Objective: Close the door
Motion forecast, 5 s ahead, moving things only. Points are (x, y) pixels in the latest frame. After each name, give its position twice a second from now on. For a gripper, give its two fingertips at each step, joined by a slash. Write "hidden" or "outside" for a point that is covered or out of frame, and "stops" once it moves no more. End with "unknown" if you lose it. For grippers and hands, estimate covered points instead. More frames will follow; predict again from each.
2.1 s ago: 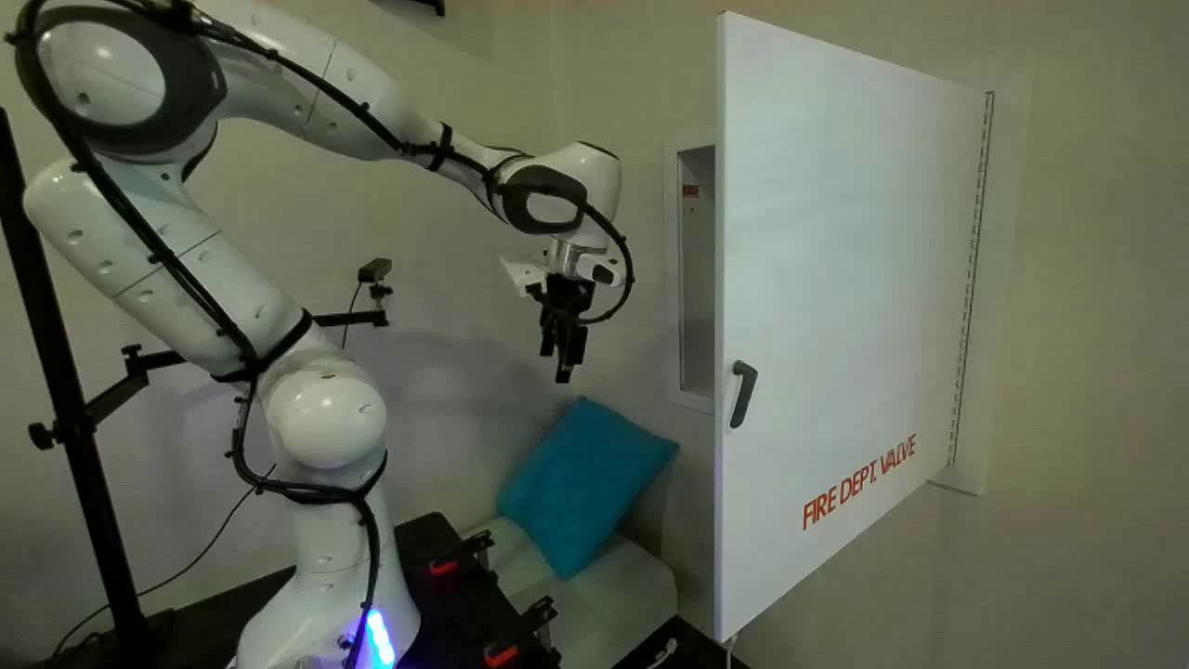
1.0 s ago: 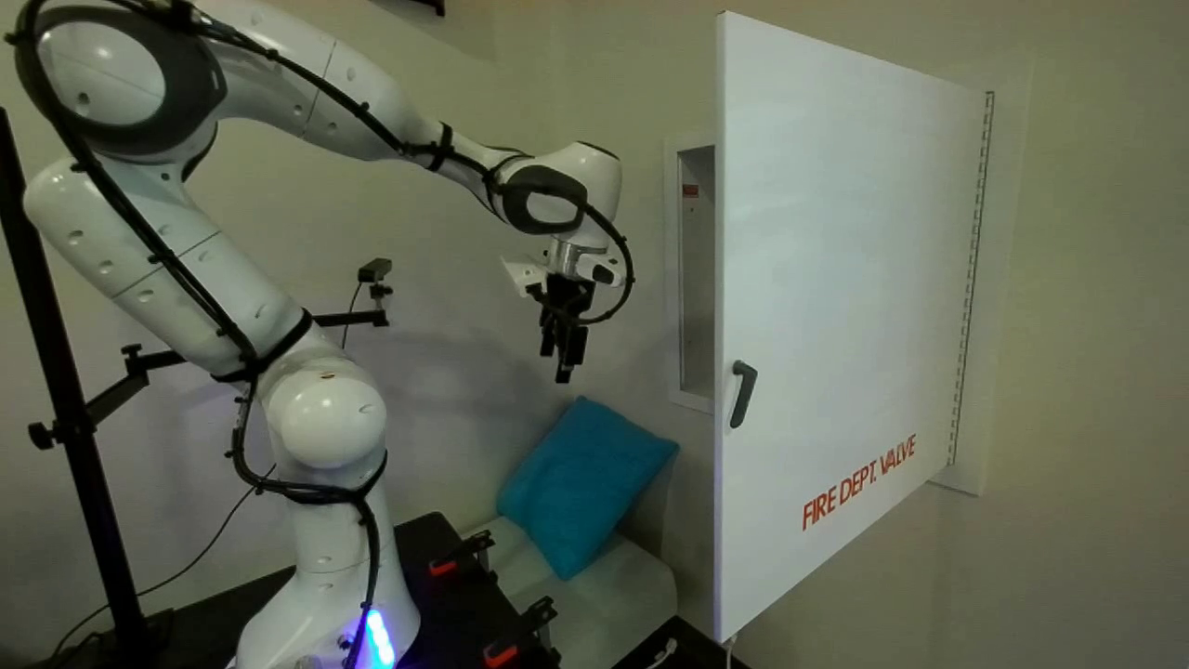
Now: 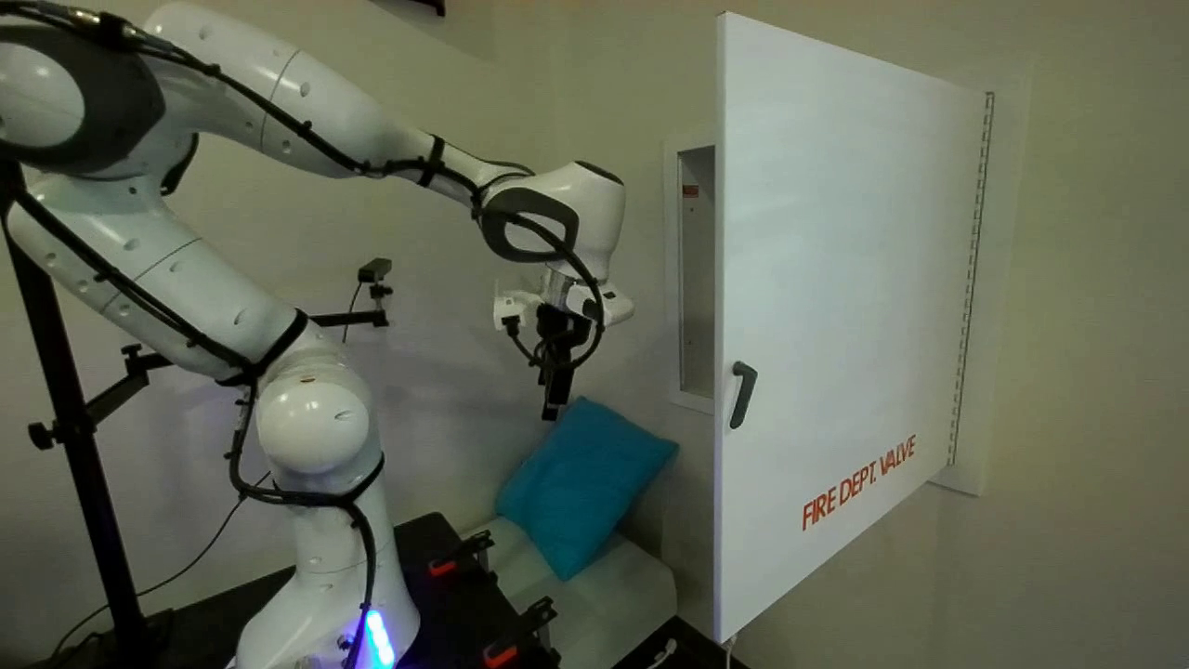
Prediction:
gripper: (549, 418)/(544, 385) (548, 439)/(557, 398) (543, 466)/(568, 418) (542, 479)/(582, 426) (571, 494)/(622, 432) (574, 495)/(624, 433) (635, 484)/(690, 413) (710, 445)/(762, 361) (754, 392)/(789, 304) (782, 357)/(795, 319) (773, 320)/(773, 320)

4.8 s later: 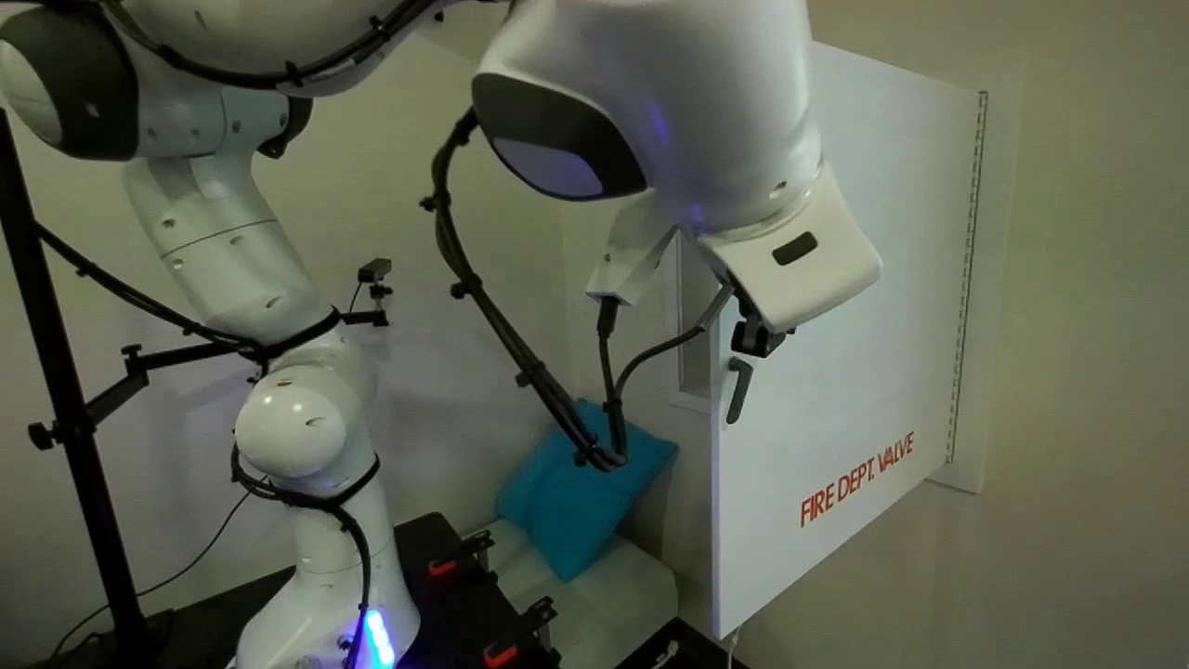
white cabinet door with red lettering: (843, 307) (838, 307) (824, 303) (807, 299) (791, 295) (786, 292) (785, 290) (783, 287) (789, 285) (799, 283) (806, 282)
gripper: (785, 329)/(787, 322) (749, 318)/(749, 317) (713, 320)/(714, 320) (698, 319)/(698, 318) (682, 322)/(682, 322) (668, 325)/(668, 325) (666, 316)/(666, 316) (651, 278)/(650, 277) (638, 272)/(637, 271) (647, 265)/(647, 265) (665, 261)/(665, 260)

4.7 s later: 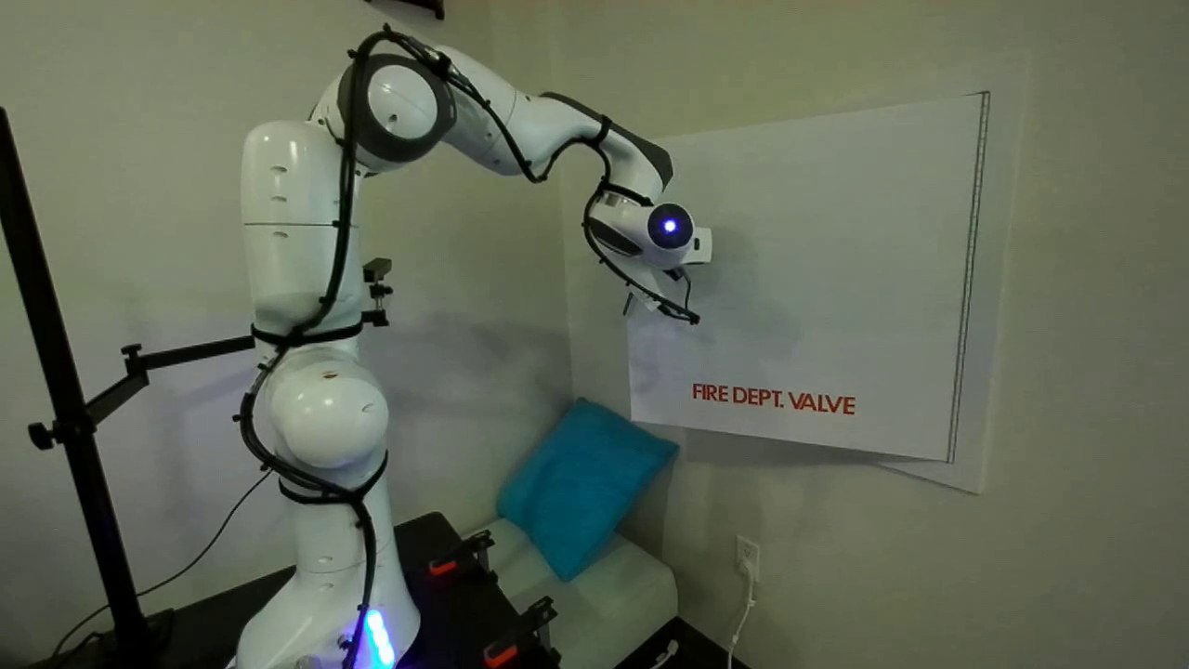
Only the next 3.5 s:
gripper: (657, 264)/(657, 263) (669, 258)/(669, 257) (687, 262)/(687, 262) (697, 265)/(697, 265) (703, 268)/(703, 267) (700, 273)/(700, 273) (710, 298)/(709, 298) (679, 334)/(679, 334)

